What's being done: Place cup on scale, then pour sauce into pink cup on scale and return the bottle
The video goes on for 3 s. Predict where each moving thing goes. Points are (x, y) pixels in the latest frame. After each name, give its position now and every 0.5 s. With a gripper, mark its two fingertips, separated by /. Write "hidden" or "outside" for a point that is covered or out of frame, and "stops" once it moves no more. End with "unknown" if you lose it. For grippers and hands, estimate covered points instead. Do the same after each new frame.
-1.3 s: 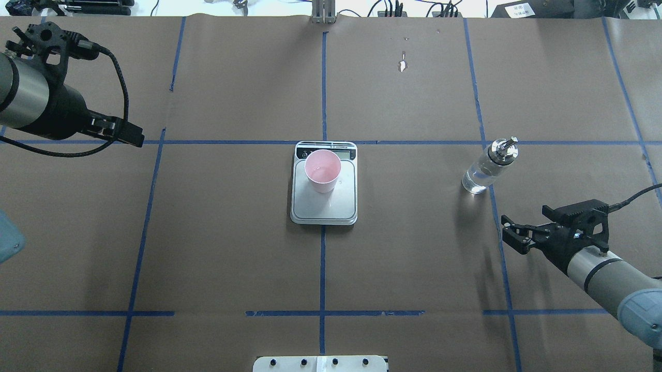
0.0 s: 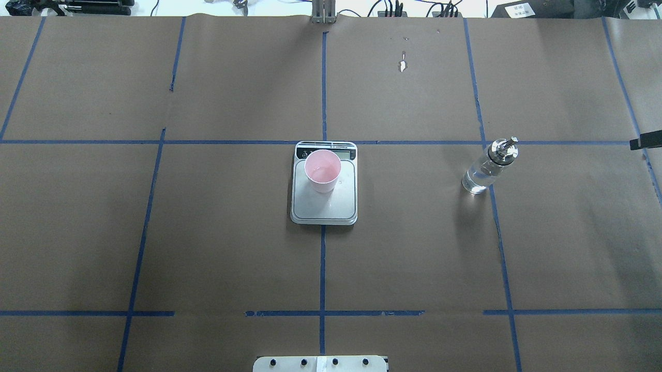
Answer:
robot's right gripper: (632, 146)/outside outside outside outside outside stops

